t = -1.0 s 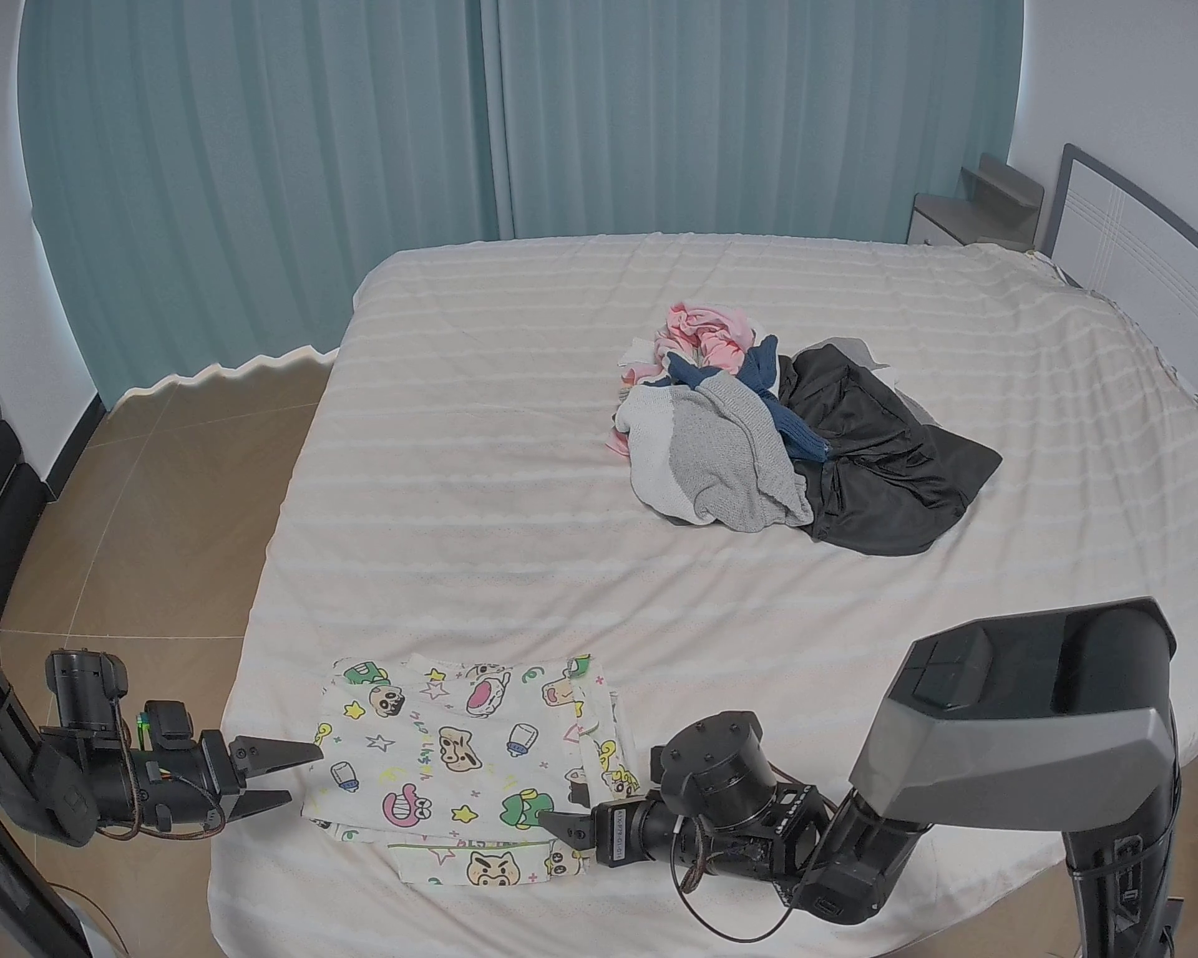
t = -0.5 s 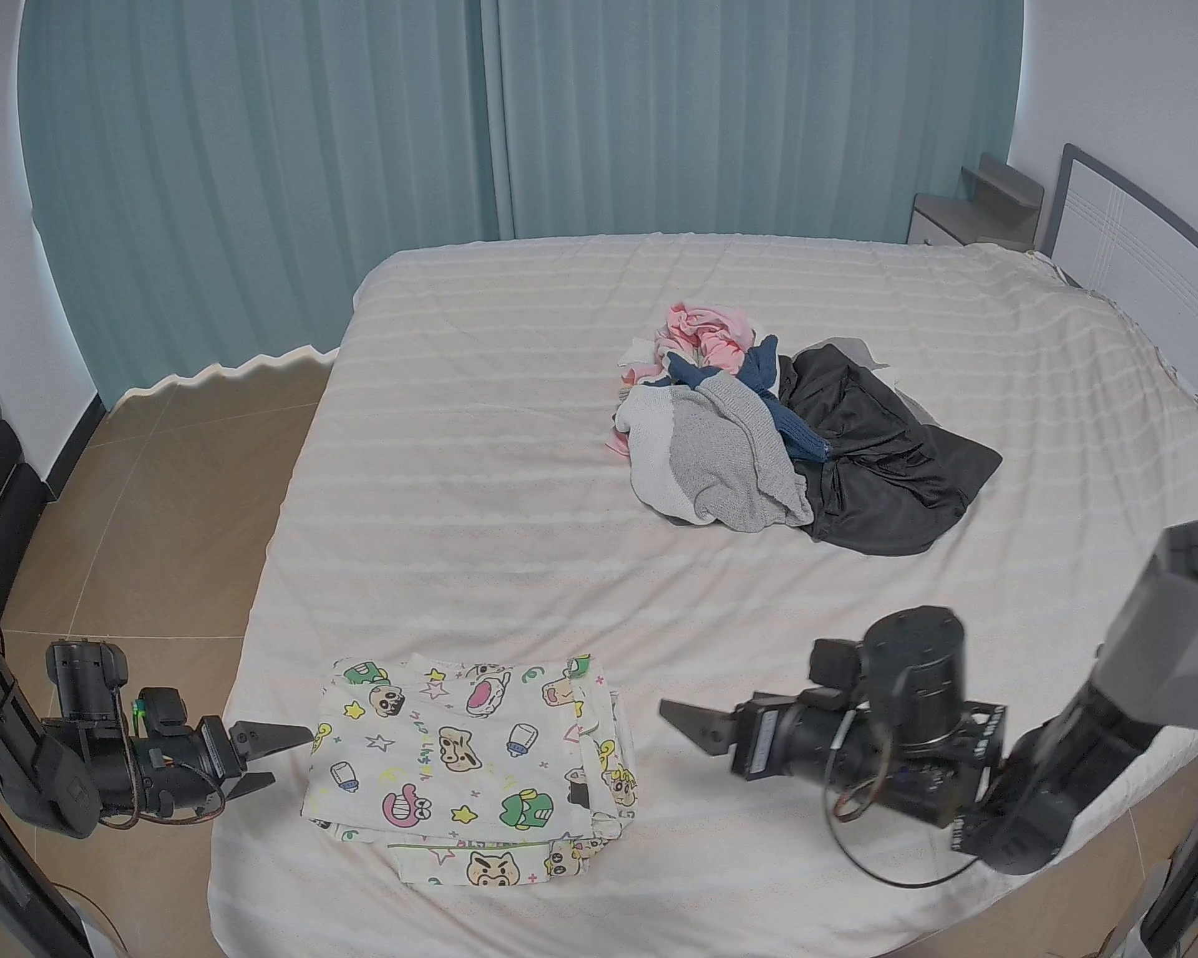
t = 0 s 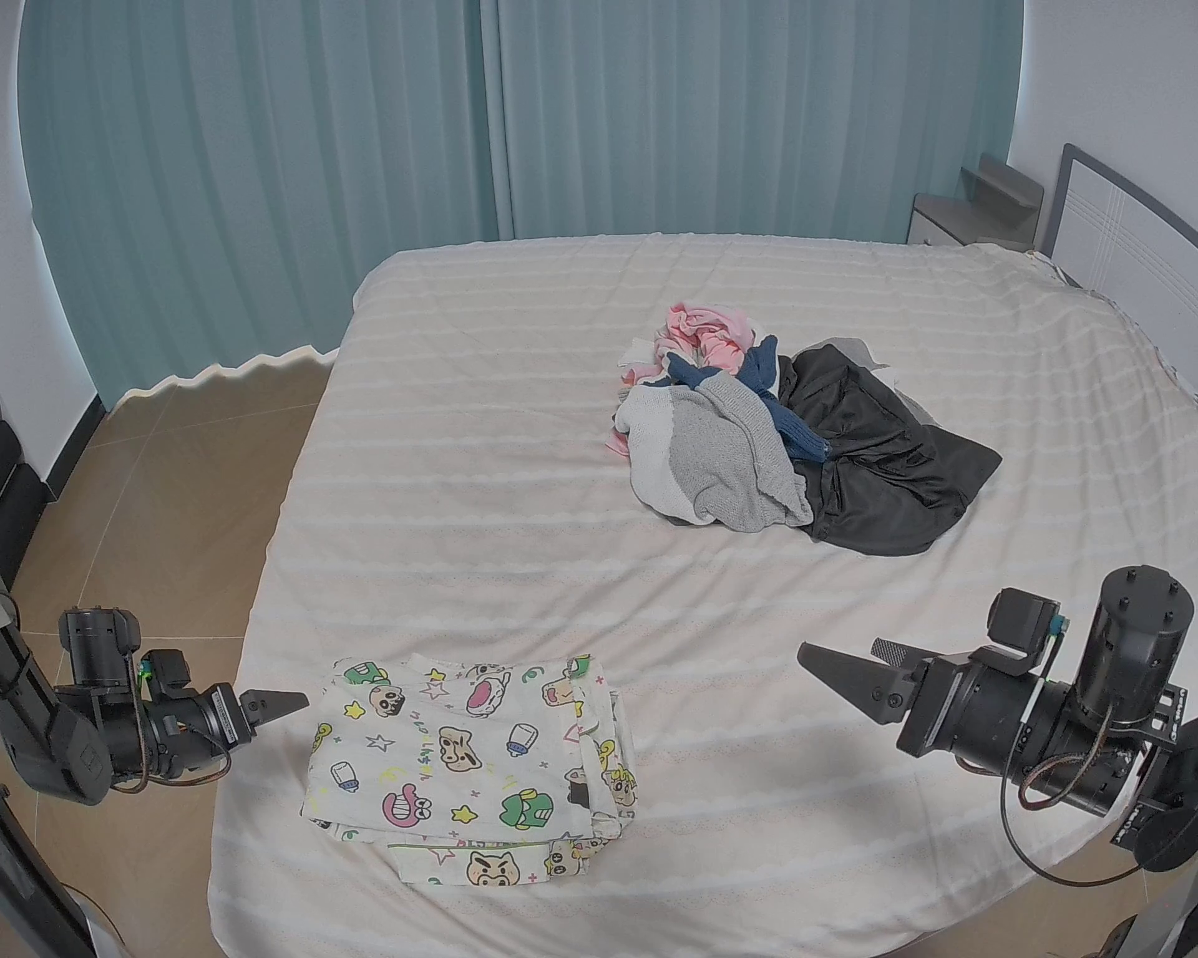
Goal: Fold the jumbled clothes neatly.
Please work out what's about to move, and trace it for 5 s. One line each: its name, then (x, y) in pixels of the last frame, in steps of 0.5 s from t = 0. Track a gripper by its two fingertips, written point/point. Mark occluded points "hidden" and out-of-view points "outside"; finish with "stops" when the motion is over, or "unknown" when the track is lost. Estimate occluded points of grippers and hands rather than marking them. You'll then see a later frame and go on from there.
folded white cartoon-print garment: (472, 765) (472, 765) (472, 765) (472, 765) (472, 765) (474, 763) (477, 760) (481, 756) (535, 730) (590, 715) (608, 711)
robot's left gripper: (250, 730)/(299, 700) (268, 731)/(322, 715) (298, 730)/(349, 718) (317, 736)/(364, 722) (323, 738)/(371, 725) (342, 736)/(356, 732) (349, 741)/(352, 741) (363, 711)/(366, 710) (409, 685)/(414, 683) (467, 651)/(472, 649) (480, 649)/(486, 646)
robot's right gripper: (809, 639)/(878, 639) (658, 719)/(739, 716) (574, 754)/(649, 748) (531, 776)/(607, 765) (518, 771)/(595, 760) (545, 758)/(568, 755) (557, 742)/(562, 741) (571, 725)/(576, 725) (627, 691)/(631, 691) (681, 687)/(685, 687) (707, 677)/(712, 677)

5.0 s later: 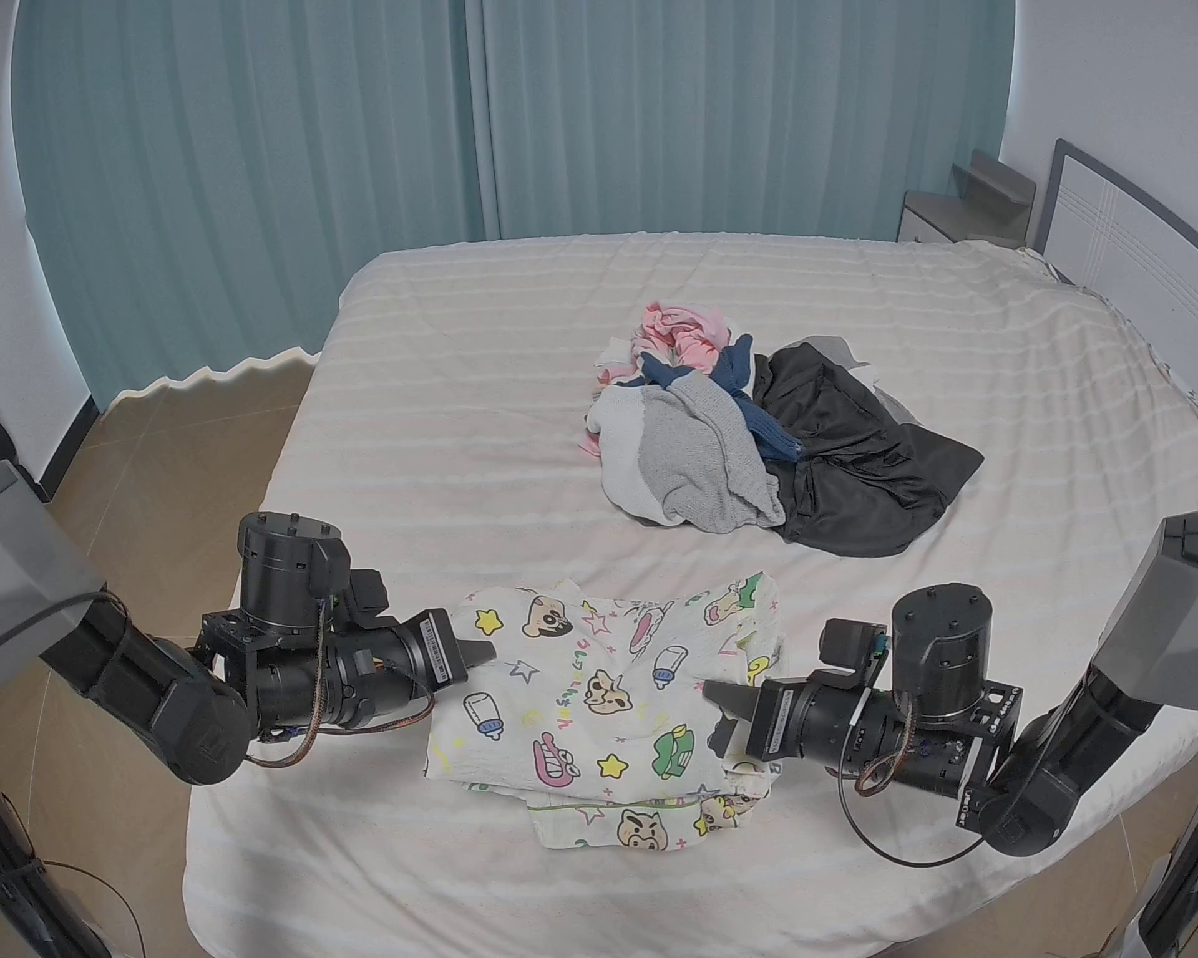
folded white cartoon-print garment: (608, 711) (633, 718) (657, 730) (663, 756) (667, 777) (670, 797) (653, 797) stops
robot's left gripper: (480, 649)/(486, 646) (497, 658)/(503, 655) (514, 679)/(519, 677) (523, 714)/(528, 712) (520, 761)/(525, 759) (512, 780)/(518, 778) (480, 789)/(541, 776) (449, 739)/(529, 703) (348, 688)/(427, 650) (163, 722)/(224, 692) outside/(20, 732)
robot's right gripper: (707, 677)/(712, 677) (744, 676)/(749, 676) (773, 681)/(777, 681) (779, 706)/(783, 706) (787, 742)/(791, 742) (791, 778)/(795, 778) (769, 780)/(836, 776) (815, 737)/(883, 739) (956, 640)/(1011, 650) (1087, 711)/(1129, 707) (1153, 772)/outside

